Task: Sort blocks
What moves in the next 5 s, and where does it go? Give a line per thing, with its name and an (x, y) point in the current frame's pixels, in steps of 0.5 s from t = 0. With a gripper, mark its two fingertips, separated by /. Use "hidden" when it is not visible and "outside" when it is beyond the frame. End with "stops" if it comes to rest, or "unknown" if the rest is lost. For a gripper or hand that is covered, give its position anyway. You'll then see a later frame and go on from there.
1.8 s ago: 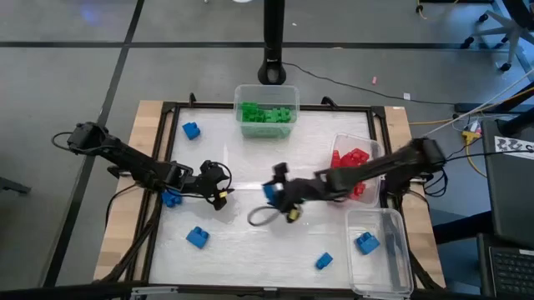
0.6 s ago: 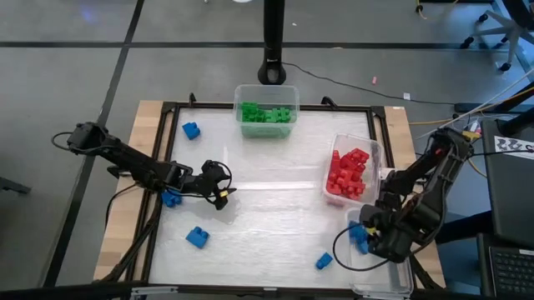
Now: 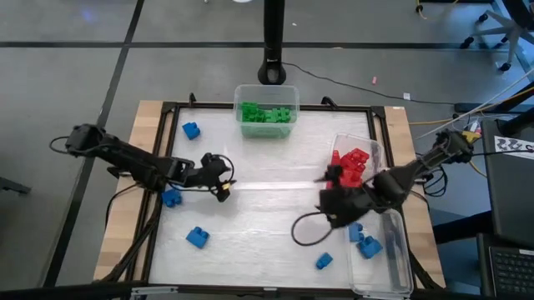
blue block: (191, 130) (191, 130) hidden hidden hidden (251, 187) stops
robot's left gripper: (231, 170)/(236, 181) (217, 139)/(226, 147) (190, 126)/(193, 128) (191, 131)/(191, 131) (205, 143)/(205, 143) (239, 168)/(239, 168) (257, 192)/(257, 192) (237, 193)/(237, 193) stops
robot's right gripper: (317, 208)/(316, 184) (291, 189)/(289, 170) (282, 200)/(280, 181) (281, 200)/(279, 180) (280, 200)/(278, 181) (280, 200)/(278, 181) (278, 201)/(278, 180) (262, 198)/(262, 178) (252, 198)/(250, 177) stops

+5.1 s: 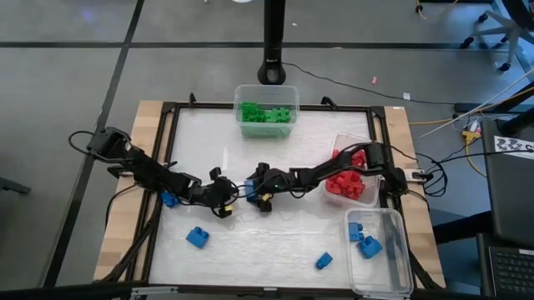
blue block: (253, 190) (274, 194) (295, 198) (340, 223) (369, 238) (370, 241) (375, 257) (383, 276) stops
robot's right gripper: (249, 199)/(248, 180) (248, 200)/(246, 185) (273, 203)/(269, 185) (334, 233)/(330, 213) (368, 249)/(368, 229) (368, 241)/(370, 222) (364, 245)/(367, 222) (319, 247)/(313, 222) (319, 269)/(309, 247) (321, 272)/(311, 251) (327, 270)/(315, 251)

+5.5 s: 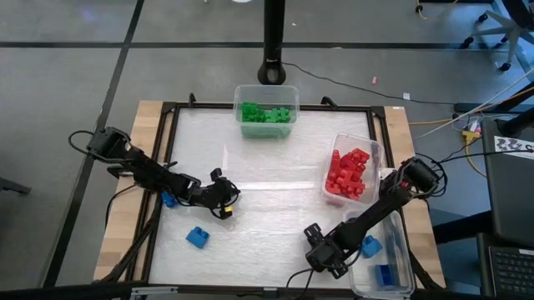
small blue block: hidden hidden hidden (343, 235) (364, 238) hidden (370, 232) stops
blue block: (198, 238) (198, 238) (198, 238) (198, 238) (198, 238) (198, 238) (198, 238) (198, 238) (198, 238) (206, 237) (216, 237)
robot's left gripper: (241, 192)/(241, 192) (241, 192)/(241, 192) (241, 192)/(241, 192) (240, 194)/(240, 194) (240, 194)/(240, 194) (240, 194)/(240, 194) (241, 191)/(242, 195) (223, 196)/(224, 208) (196, 222)/(198, 233) (199, 232)/(198, 244) (224, 220)/(222, 232)
robot's right gripper: (322, 259)/(313, 245) (318, 253)/(314, 247) (306, 244)/(302, 237) (341, 236)/(339, 227) (376, 239)/(377, 227) (365, 238)/(363, 217) (291, 220)/(284, 202) (259, 223)/(253, 207) (248, 228)/(242, 211) (246, 230)/(241, 213) (244, 231)/(240, 213)

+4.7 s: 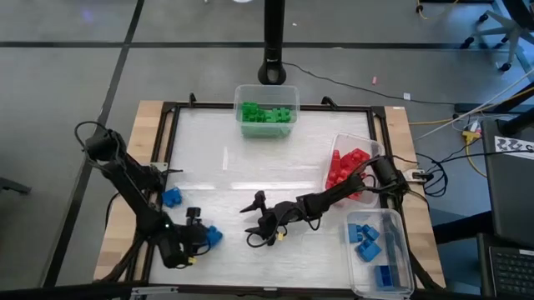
blue block: (211, 237) (219, 238) (228, 238) (236, 239) (238, 241) (241, 237) (242, 234) (241, 233) (239, 234) (238, 233) (261, 224)
robot's left gripper: (209, 231)/(208, 243) (220, 228)/(218, 241) (212, 229)/(210, 240) (233, 222)/(232, 233) (234, 222)/(233, 233) (232, 225)/(232, 237) (234, 227)/(234, 238) (234, 227)/(234, 238) (236, 228)/(236, 239) (233, 229)/(233, 241) (225, 231)/(224, 243)
robot's right gripper: (245, 231)/(240, 213) (244, 231)/(240, 213) (244, 229)/(240, 210) (245, 237)/(240, 218) (236, 253)/(232, 233) (236, 245)/(240, 227) (237, 238)/(241, 220) (236, 239)/(239, 221) (236, 240)/(238, 222) (234, 239)/(236, 223) (250, 234)/(248, 216)

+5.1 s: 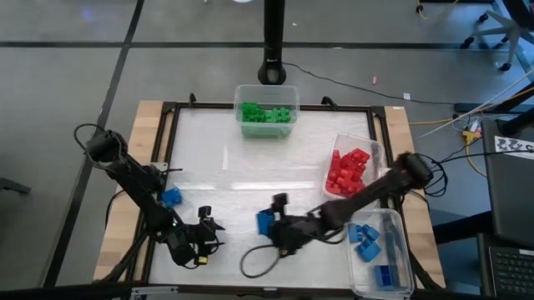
blue block: (266, 223) (335, 221) (355, 232) hidden hidden (368, 236) stops
blue block: (172, 197) (172, 197) (172, 197) (172, 197) hidden hidden (172, 197) (174, 200) hidden (217, 214) (225, 220)
robot's left gripper: (225, 230)/(225, 243) (226, 228)/(226, 240) (230, 222)/(230, 234) (231, 220)/(231, 232) (187, 191)/(192, 201) (173, 186)/(177, 195) (171, 187)/(171, 190) (179, 200)/(179, 200) (211, 210)/(211, 210) (201, 198)/(201, 198) (219, 226)/(219, 226)
robot's right gripper: (260, 232)/(259, 213) (337, 233)/(339, 212) (359, 247)/(362, 225) (364, 244)/(368, 221) (312, 223)/(314, 201) (295, 214)/(296, 195) (291, 217)/(293, 198) (292, 220)/(293, 201) (290, 220)/(291, 201) (286, 222)/(289, 202) (280, 221)/(284, 201)

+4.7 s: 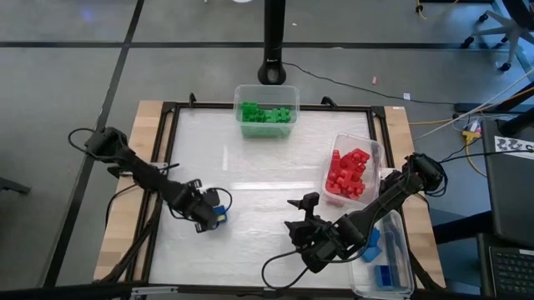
blue block: (217, 214) (228, 223) (228, 223) (228, 222) (228, 221) (227, 219) (228, 219) (230, 218) (244, 218) (287, 221) (348, 233)
robot's left gripper: (208, 206)/(208, 206) (222, 227)/(222, 227) (217, 226)/(217, 226) (220, 223)/(220, 223) (222, 215)/(222, 215) (224, 214)/(224, 214) (225, 214)/(225, 214) (226, 214)/(226, 214) (222, 221)/(222, 221) stops
robot's right gripper: (285, 220)/(288, 201) (274, 223)/(277, 204) (251, 223)/(253, 203) (231, 220)/(230, 200) (233, 227)/(230, 208) (231, 228)/(231, 208) (228, 226)/(229, 207) (226, 223)/(227, 207) (232, 225)/(231, 208) (283, 228)/(282, 208) (356, 245)/(358, 225)

